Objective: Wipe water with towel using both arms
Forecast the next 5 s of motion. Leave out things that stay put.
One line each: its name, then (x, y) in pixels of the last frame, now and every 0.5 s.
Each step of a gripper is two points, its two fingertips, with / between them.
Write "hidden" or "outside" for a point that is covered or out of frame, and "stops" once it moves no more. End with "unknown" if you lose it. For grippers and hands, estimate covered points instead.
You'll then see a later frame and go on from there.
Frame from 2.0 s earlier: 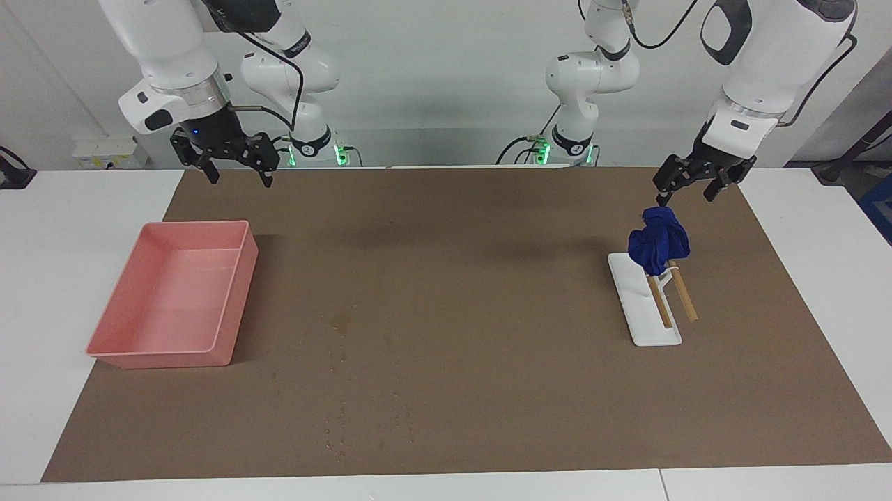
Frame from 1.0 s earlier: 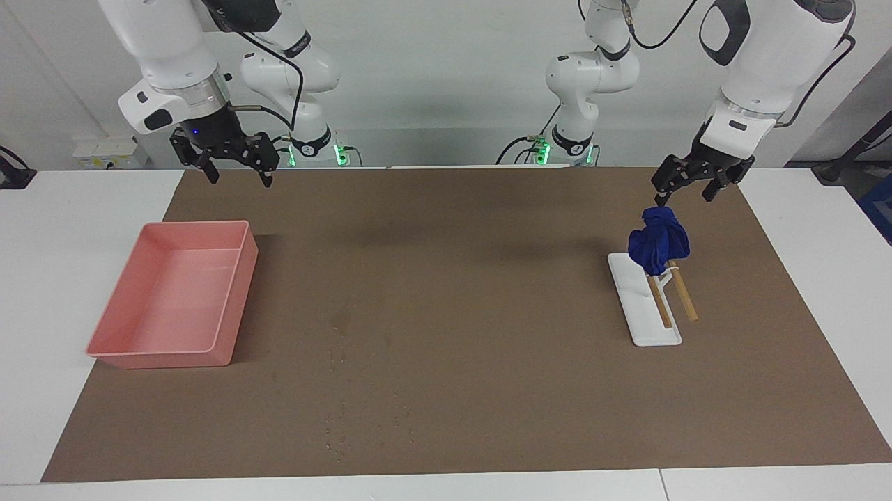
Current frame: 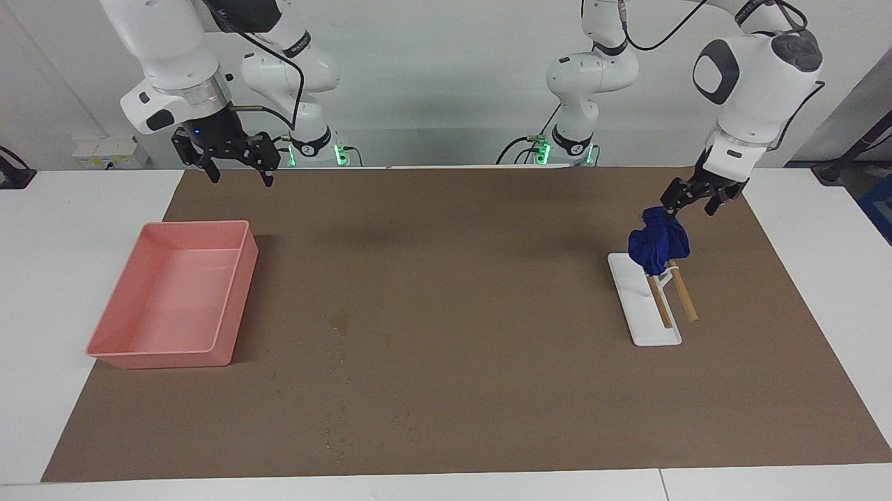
blue towel: (658, 241) (658, 243) (658, 244) (655, 241) (650, 239) (591, 234) (512, 219) (453, 193) (441, 185) stops
robot's left gripper: (664, 225)/(702, 218) (652, 232)/(689, 226) (658, 237)/(674, 234) (657, 235)/(664, 232) (643, 233)/(648, 229) (567, 225)/(568, 218) (500, 203)/(499, 197) (459, 183)/(456, 176) (443, 176)/(438, 170) stops
robot's right gripper: (219, 178)/(268, 182) (219, 179)/(268, 182) (219, 178)/(268, 182) (219, 178)/(268, 182) (229, 177)/(275, 186) (305, 176)/(337, 192) (368, 182)/(383, 206) (402, 190)/(413, 218) (417, 186)/(428, 215) (429, 184)/(442, 210) (436, 198)/(440, 206)

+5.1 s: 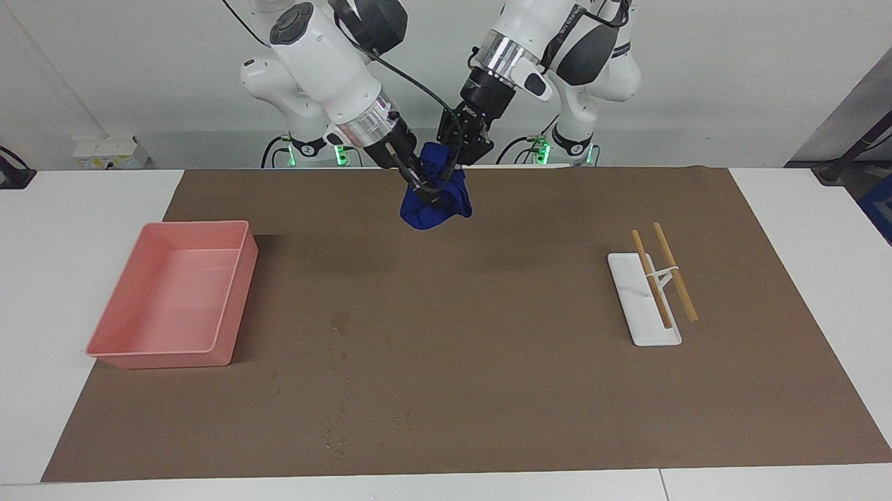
blue towel: (436, 191) (430, 194) (373, 250) (345, 318) (324, 390) (336, 374) (337, 338) (348, 293) (358, 260) (359, 266) (358, 279)
robot's left gripper: (442, 178)/(437, 172) (477, 194)/(458, 171) (578, 223)/(567, 196) (643, 226)/(648, 202) (666, 207)/(697, 194) (685, 200)/(729, 193) (678, 197)/(723, 193) (657, 215)/(704, 217) (661, 213)/(709, 215) (657, 210)/(704, 211) (656, 204)/(703, 204)
robot's right gripper: (436, 200)/(439, 205) (426, 207)/(429, 211) (361, 281)/(363, 286) (320, 368)/(321, 374) (324, 396)/(326, 402) (334, 376)/(337, 382) (334, 340)/(336, 345) (343, 298)/(345, 303) (356, 259)/(359, 264) (364, 251)/(368, 255) (357, 282)/(359, 286)

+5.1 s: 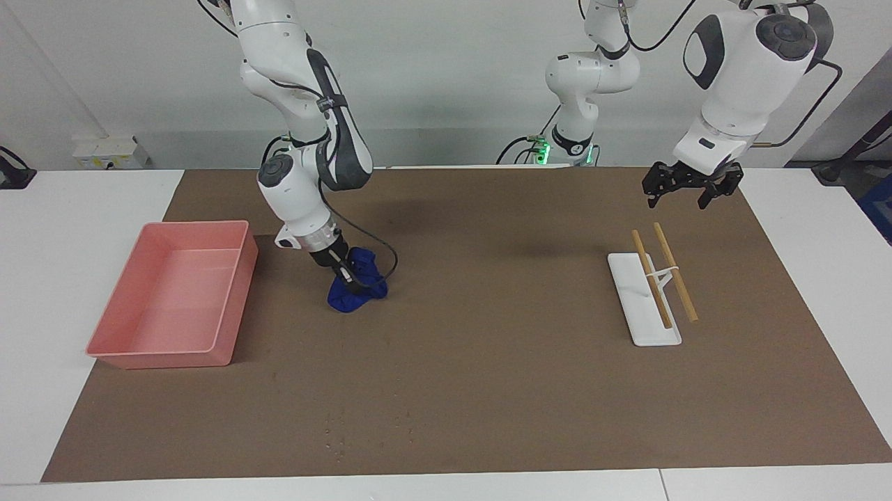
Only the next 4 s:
blue towel: (358, 281) (312, 295) (216, 267) (180, 269) (209, 272) stops
robot's right gripper: (355, 287)/(358, 291) (305, 303)/(307, 308) (207, 275)/(210, 278) (189, 277)/(193, 280) (194, 262)/(208, 272) (172, 245)/(204, 256) (196, 223)/(243, 227) (203, 191)/(254, 197) (192, 186)/(242, 193)

